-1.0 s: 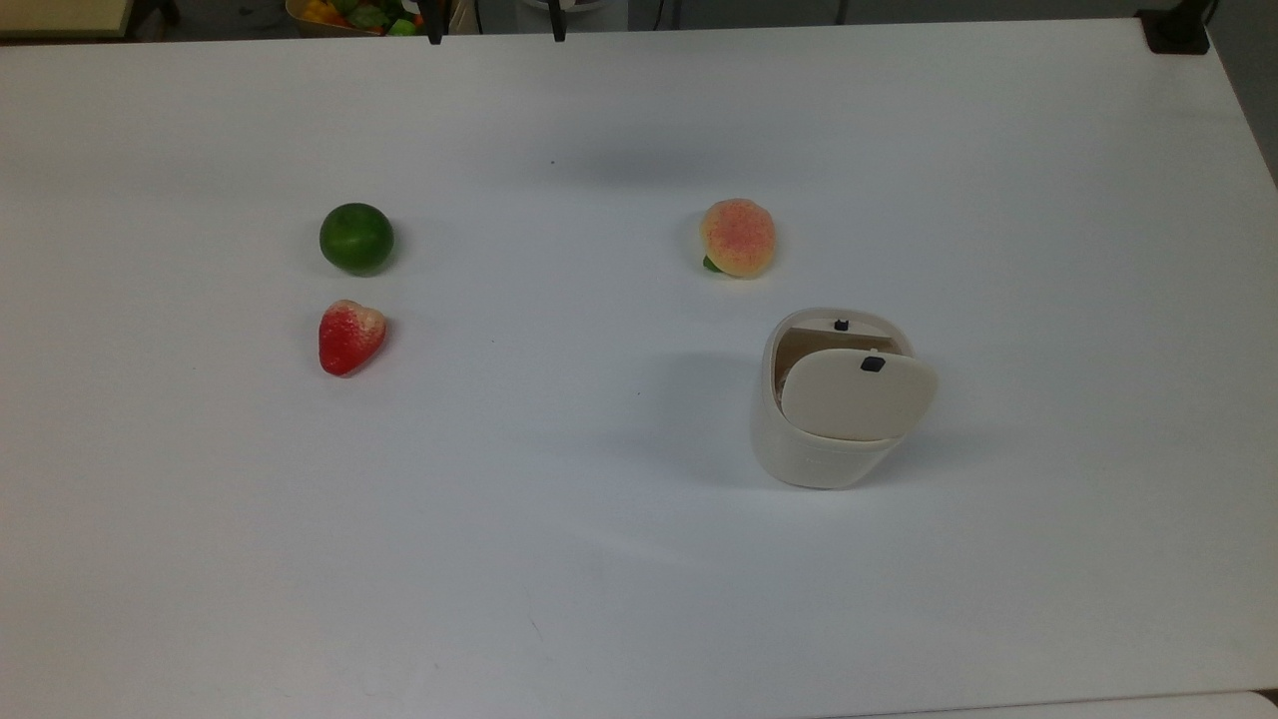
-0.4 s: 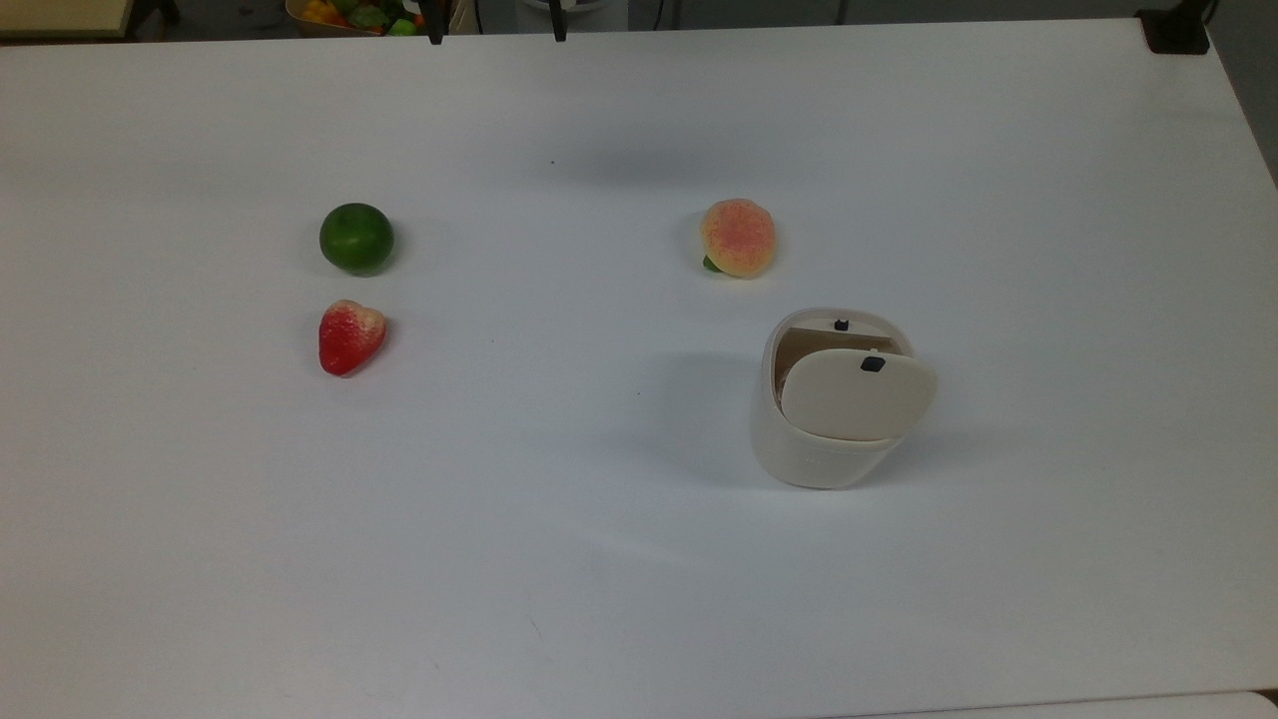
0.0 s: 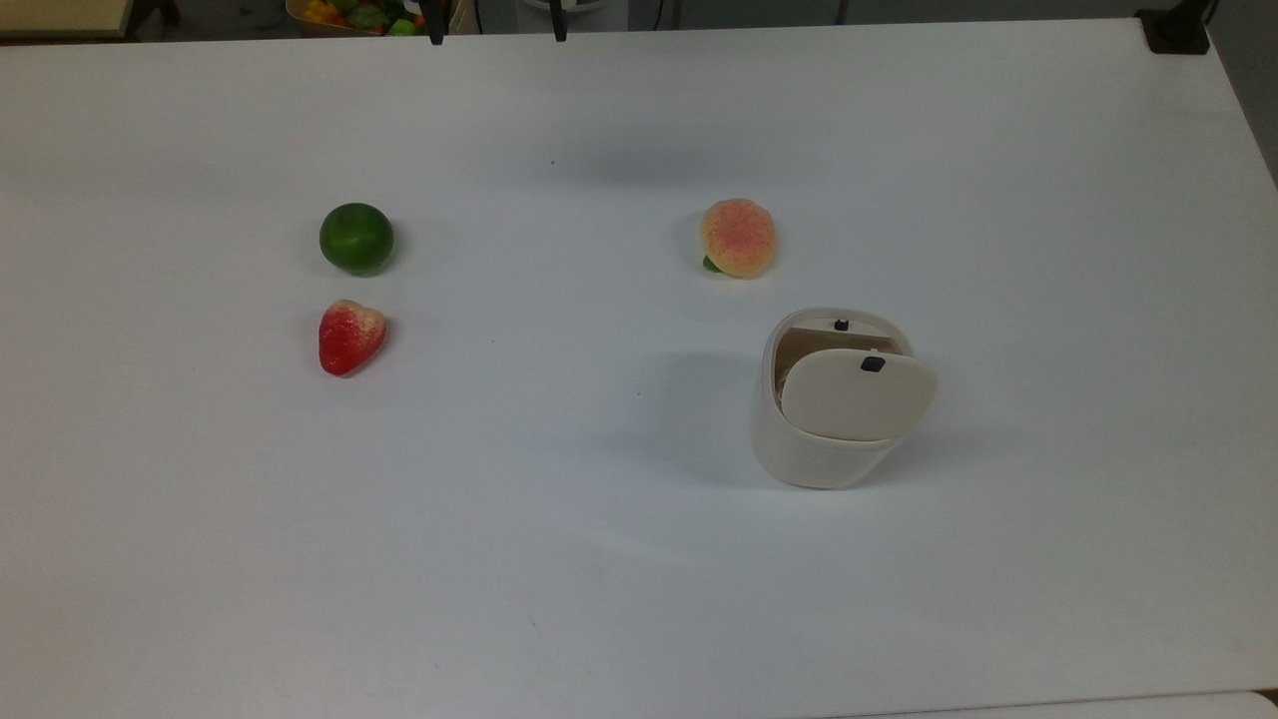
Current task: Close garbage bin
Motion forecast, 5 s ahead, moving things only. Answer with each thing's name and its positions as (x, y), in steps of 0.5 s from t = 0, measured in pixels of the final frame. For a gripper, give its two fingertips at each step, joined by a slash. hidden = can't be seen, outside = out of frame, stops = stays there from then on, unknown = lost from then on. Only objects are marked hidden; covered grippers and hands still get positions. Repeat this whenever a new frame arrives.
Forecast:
gripper: (447, 42)/(557, 39) (487, 56)/(537, 54) (555, 73)/(556, 73) (625, 107)/(627, 107) (677, 198)/(677, 198) (719, 280)/(721, 280) (781, 347)/(782, 347) (796, 382)/(797, 382) (819, 381)/(820, 381) (826, 373)/(827, 373) (827, 359)/(828, 359)

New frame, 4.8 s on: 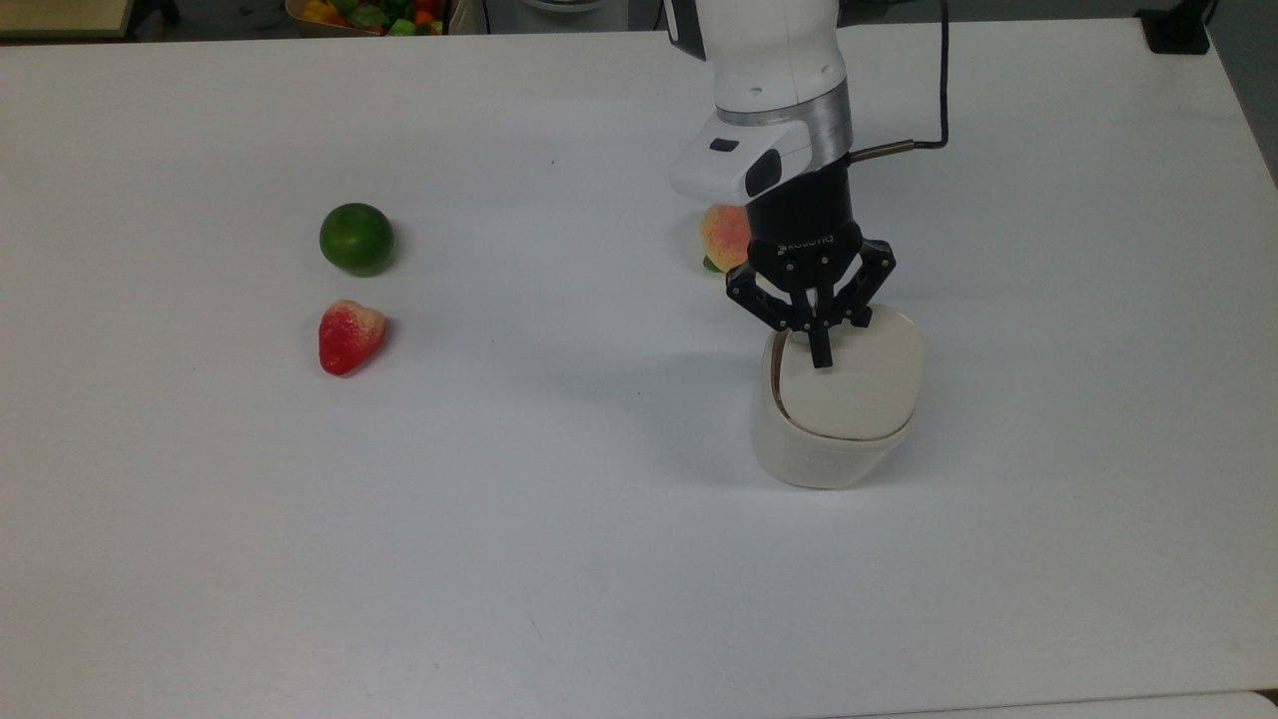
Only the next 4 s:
gripper: (824, 365)/(826, 365) (849, 348)/(850, 348) (860, 340)/(861, 340) (857, 340)/(858, 340) (857, 339)/(858, 339) (825, 301)/(826, 301) (694, 146)/(744, 142) (549, 7)/(659, 9) outside

